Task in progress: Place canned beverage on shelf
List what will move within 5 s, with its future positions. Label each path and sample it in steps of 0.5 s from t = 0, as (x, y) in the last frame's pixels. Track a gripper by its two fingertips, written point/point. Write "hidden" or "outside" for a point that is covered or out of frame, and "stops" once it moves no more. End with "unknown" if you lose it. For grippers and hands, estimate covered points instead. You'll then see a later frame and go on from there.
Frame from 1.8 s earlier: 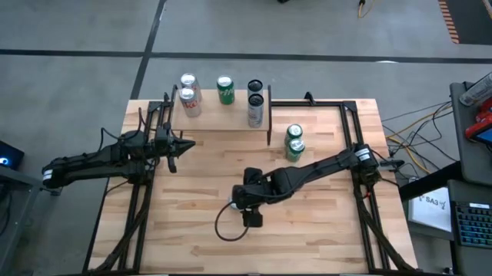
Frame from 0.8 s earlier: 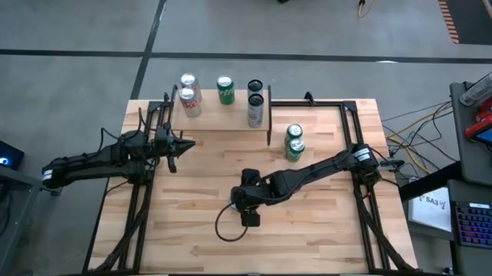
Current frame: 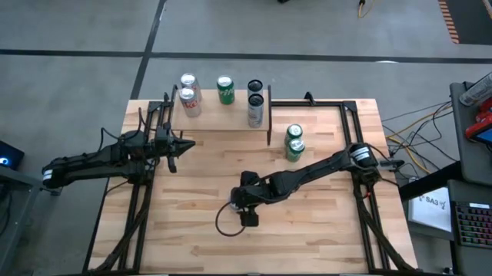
silver Diet Coke can: (236, 203) (236, 203) (235, 202) (232, 191) (234, 185) (234, 179) (234, 175) (234, 172) stops
robot's left gripper: (195, 143)/(195, 143) (195, 143)/(195, 143) (198, 143)/(198, 143) (200, 143)/(200, 143) (206, 152)/(206, 152) (211, 157)/(211, 157) (218, 161)/(218, 161) (222, 165)/(222, 166) (225, 163)/(225, 177) (229, 162)/(230, 180) (233, 162)/(234, 180)
robot's right gripper: (237, 212)/(237, 193) (235, 208)/(235, 193) (234, 206)/(233, 191) (232, 197)/(231, 181) (234, 191)/(233, 175) (235, 185)/(235, 169) (233, 181)/(234, 165) (235, 177)/(238, 162) (237, 174)/(239, 159) (234, 176)/(236, 160) (229, 176)/(232, 161)

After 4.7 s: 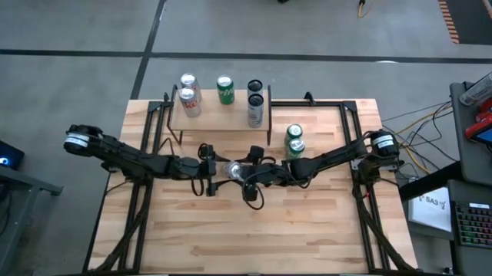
silver Diet Coke can: (233, 170) (232, 170) (230, 170) (224, 167) (216, 163) (209, 160) (208, 158) (213, 157) (221, 159) (227, 161) (228, 155)
robot's left gripper: (231, 162)/(232, 180) (233, 164)/(234, 179) (232, 162)/(234, 178) (228, 159)/(230, 176) (218, 154)/(220, 171) (215, 151)/(217, 168) (214, 149)/(217, 166) (220, 149)/(223, 165) (226, 149)/(230, 166) (231, 152)/(235, 169) (225, 147)/(230, 168)
robot's right gripper: (231, 177)/(234, 161) (229, 176)/(232, 161) (228, 179)/(231, 160) (230, 172)/(234, 150) (230, 168)/(234, 146) (218, 172)/(224, 150) (216, 169)/(222, 148) (216, 169)/(221, 147) (216, 169)/(221, 147) (217, 166)/(221, 150) (219, 157)/(225, 141)

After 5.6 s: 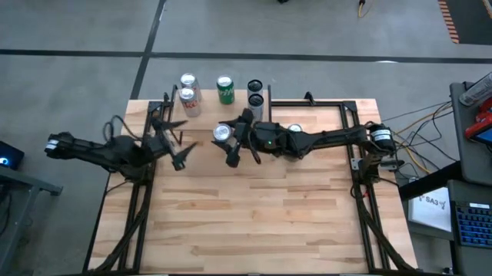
silver Diet Coke can: (223, 136) (203, 125) (198, 120) (204, 116) (207, 114) stops
robot's left gripper: (188, 122)/(198, 141) (158, 106)/(171, 120) (149, 105)/(161, 118) (148, 105)/(160, 117) (148, 105)/(160, 117) (148, 105)/(160, 118) (159, 110)/(170, 125) (168, 113)/(176, 124) (171, 117)/(174, 122) stops
robot's right gripper: (213, 138)/(218, 123) (194, 124)/(201, 110) (189, 118)/(198, 106) (196, 112)/(207, 102) (197, 111)/(209, 100) (195, 106)/(209, 94) (196, 109)/(207, 94) (216, 110)/(217, 107) (223, 113)/(223, 113) stops

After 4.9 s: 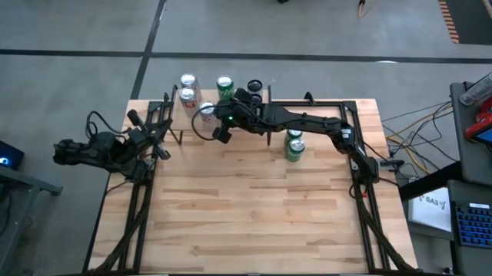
robot's right gripper: (220, 111)/(220, 111) (215, 108)/(215, 108) (214, 112)/(214, 112) (214, 113)/(214, 113) (214, 108)/(214, 108) (201, 105)/(202, 105) (200, 108)/(200, 107) (203, 110)/(203, 110) (202, 106)/(202, 105) (203, 110)/(204, 110) (204, 110)/(204, 110)

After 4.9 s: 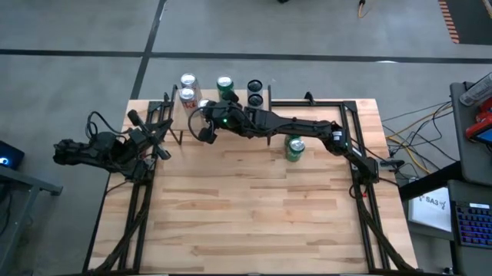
robot's left gripper: (173, 120)/(173, 120) (173, 120)/(173, 120) (173, 120)/(173, 120) (173, 121)/(173, 121) (184, 128)/(184, 128) (206, 134)/(206, 134) (213, 134)/(213, 134) (213, 137)/(213, 137) (215, 132)/(215, 132) (217, 127)/(217, 127) (217, 124)/(217, 124)
robot's right gripper: (204, 111)/(204, 110) (212, 101)/(212, 101) (211, 105)/(211, 105) (206, 110)/(206, 109) (221, 109)/(221, 109) (247, 121)/(247, 121) (257, 130)/(257, 129) (262, 132)/(262, 132) (261, 136)/(261, 135) stops

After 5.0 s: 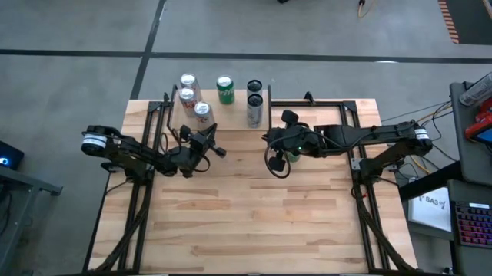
robot's left gripper: (217, 124)/(217, 124) (216, 124)/(216, 124) (213, 123)/(213, 123) (209, 124)/(209, 124) (197, 128)/(197, 128) (179, 121)/(179, 121) (197, 150)/(197, 150) (181, 168)/(181, 168) (170, 147)/(170, 147) (170, 147)/(170, 147) (171, 141)/(171, 141)
robot's right gripper: (262, 138)/(262, 138) (261, 138)/(261, 137) (261, 137)/(261, 137) (248, 136)/(248, 136) (225, 127)/(225, 127) (211, 121)/(211, 121) (211, 116)/(211, 116) (214, 113)/(214, 113) (217, 108)/(217, 108) (213, 108)/(213, 108) (203, 108)/(203, 108)

